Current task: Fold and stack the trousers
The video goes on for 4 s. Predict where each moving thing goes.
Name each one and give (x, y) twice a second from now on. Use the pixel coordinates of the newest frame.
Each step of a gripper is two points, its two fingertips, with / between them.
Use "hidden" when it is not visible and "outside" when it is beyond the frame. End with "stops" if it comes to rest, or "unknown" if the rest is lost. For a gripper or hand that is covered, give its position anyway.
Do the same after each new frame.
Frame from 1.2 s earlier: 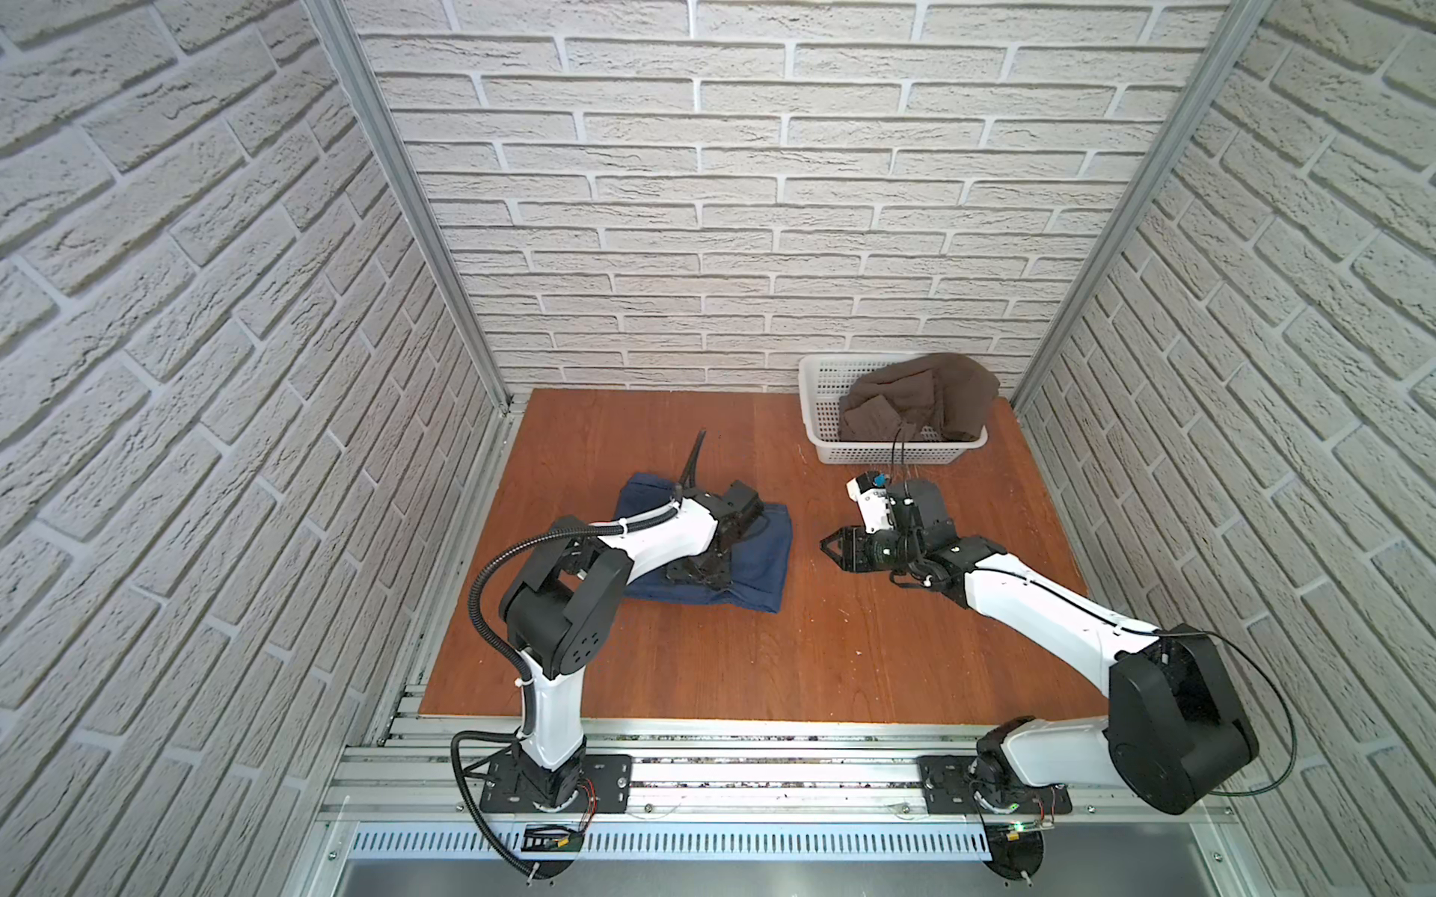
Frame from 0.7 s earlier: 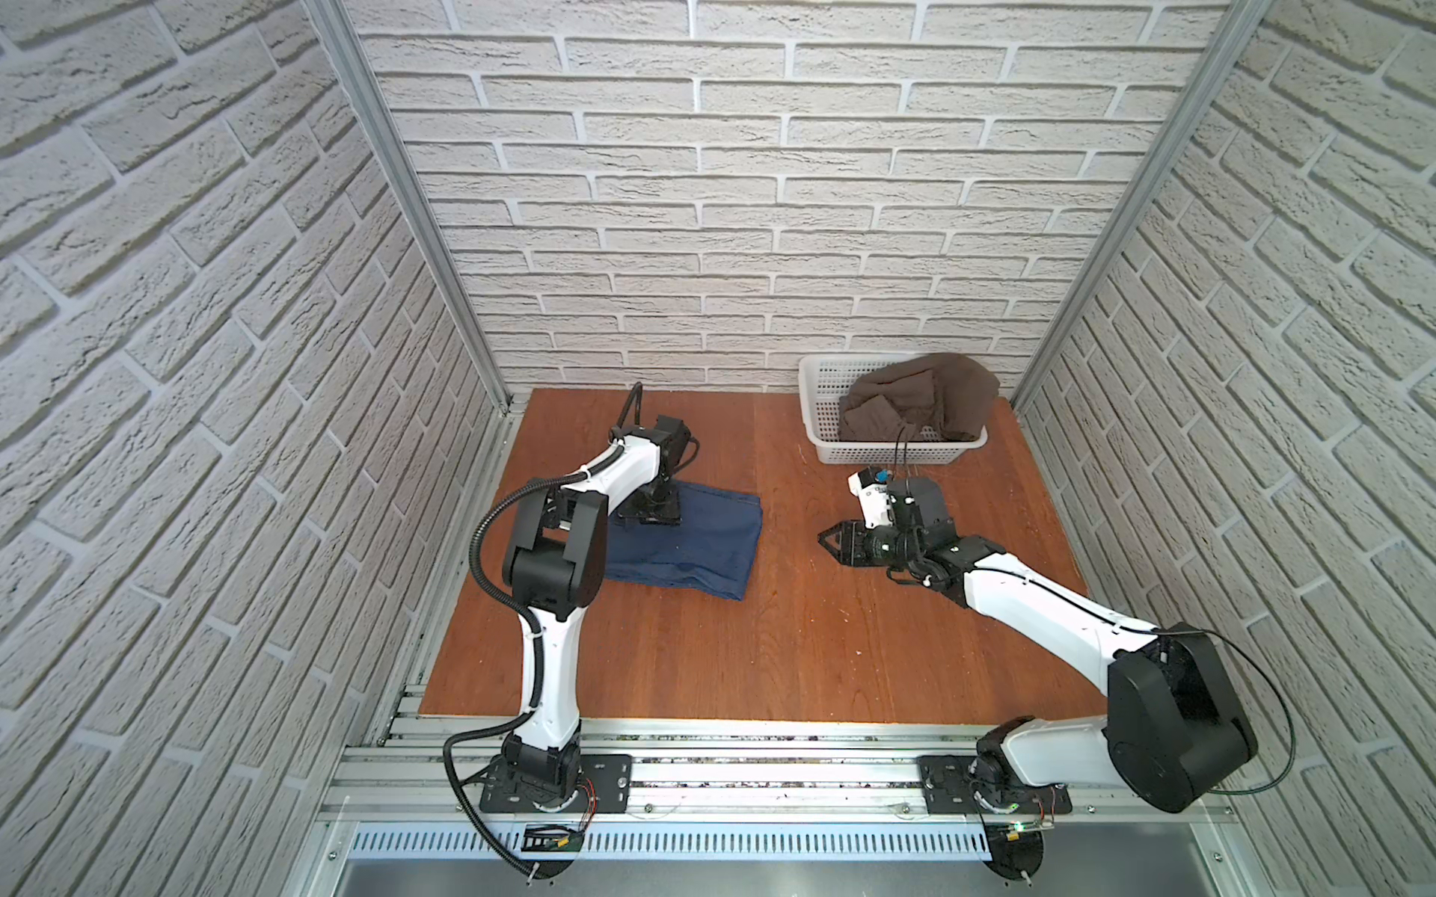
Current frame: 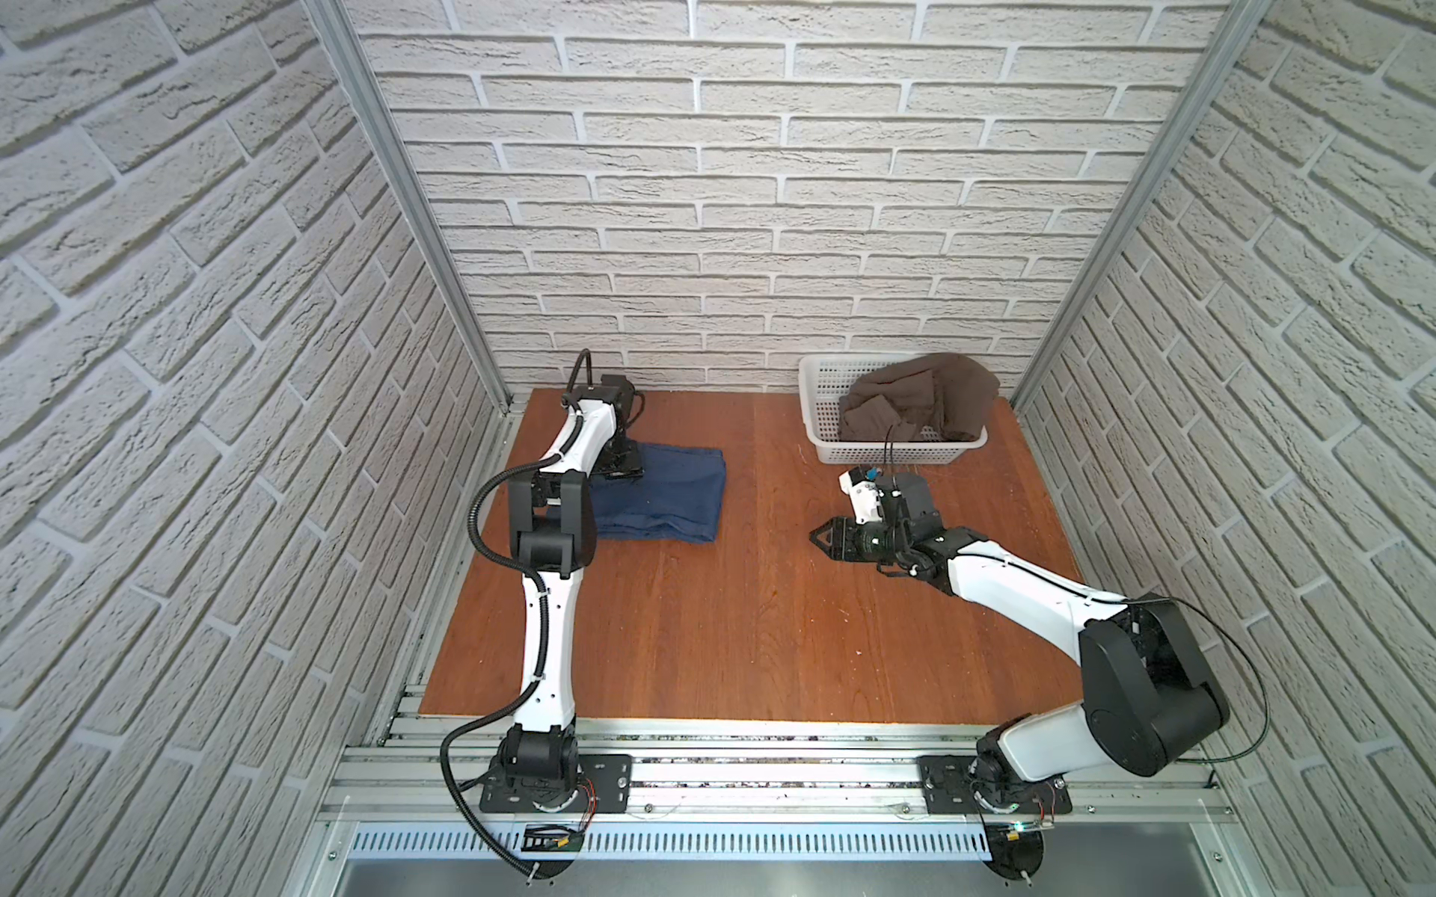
folded navy blue trousers: (644, 489) (621, 469) (608, 457) stops
left gripper: (615, 475)/(628, 475) (595, 450)/(609, 449) (578, 434)/(597, 431) (530, 517)/(563, 513) (519, 553)/(553, 545) (533, 566)/(563, 560) (551, 546)/(584, 544) (547, 531)/(586, 529) (547, 531)/(588, 529)
right gripper: (810, 534)/(812, 543) (804, 523)/(807, 531) (822, 513)/(828, 521) (907, 519)/(931, 522) (930, 522)/(958, 523) (922, 531)/(953, 531) (914, 530)/(946, 529) stops

